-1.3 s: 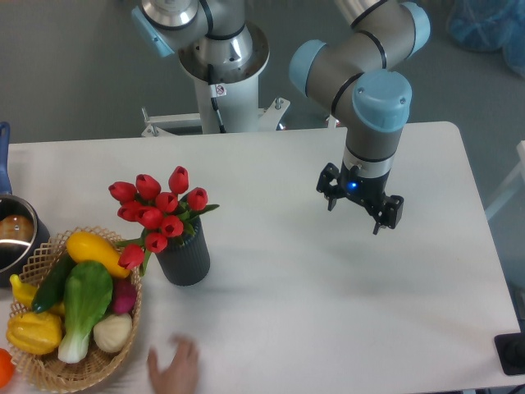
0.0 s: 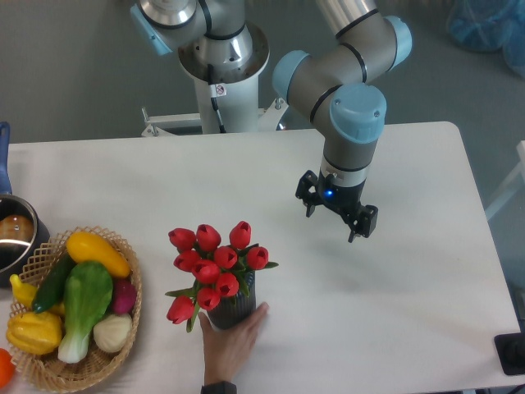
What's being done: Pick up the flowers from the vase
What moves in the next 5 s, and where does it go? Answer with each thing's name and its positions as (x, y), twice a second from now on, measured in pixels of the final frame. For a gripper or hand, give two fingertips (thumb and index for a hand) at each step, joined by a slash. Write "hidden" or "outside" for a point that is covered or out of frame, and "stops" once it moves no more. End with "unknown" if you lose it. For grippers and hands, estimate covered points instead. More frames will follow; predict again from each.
red tulip bouquet: (218, 275) (218, 275) (218, 275) (218, 275) (218, 275) (217, 277) (217, 278) (220, 283) (215, 274) (218, 255) (230, 237)
dark ribbed vase: (230, 292) (230, 292) (230, 292) (230, 292) (230, 292) (230, 292) (230, 292) (224, 293) (217, 292) (213, 286) (208, 280)
human hand: (202, 314)/(264, 305) (196, 381)/(220, 372) outside outside outside outside outside outside outside outside outside
gripper: (349, 237)/(311, 215) (331, 243)/(293, 218) (330, 235)/(290, 211) (296, 256)/(255, 228) (272, 280)/(233, 246) (262, 283)/(224, 249) (247, 280)/(222, 256) (233, 272)/(227, 266) (221, 262)/(217, 257) (212, 245)/(207, 241) (221, 234)/(216, 229)

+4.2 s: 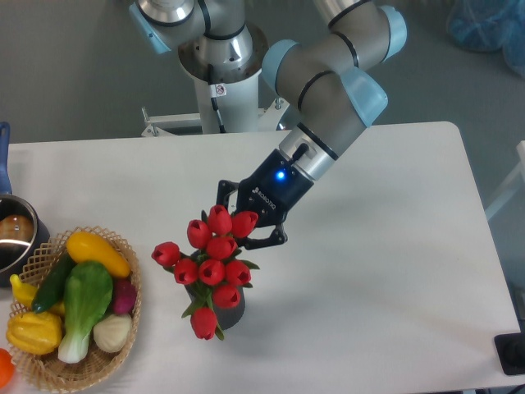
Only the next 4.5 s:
red tulip bouquet: (211, 268) (222, 249) (233, 231) (250, 209) (290, 179) (329, 167) (368, 179) (400, 192) (393, 210) (385, 228)
dark ribbed vase: (216, 291) (211, 284) (207, 278) (204, 275) (204, 275) (204, 275) (204, 275) (202, 277) (185, 295) (168, 314)
gripper: (216, 255)/(211, 251) (214, 241)/(209, 236) (227, 227)/(222, 222) (240, 210)/(234, 205) (269, 180)/(263, 175) (321, 164)/(314, 160) (357, 188)/(350, 185) (395, 201)/(387, 198) (397, 208)/(391, 206) (392, 210)/(389, 209)

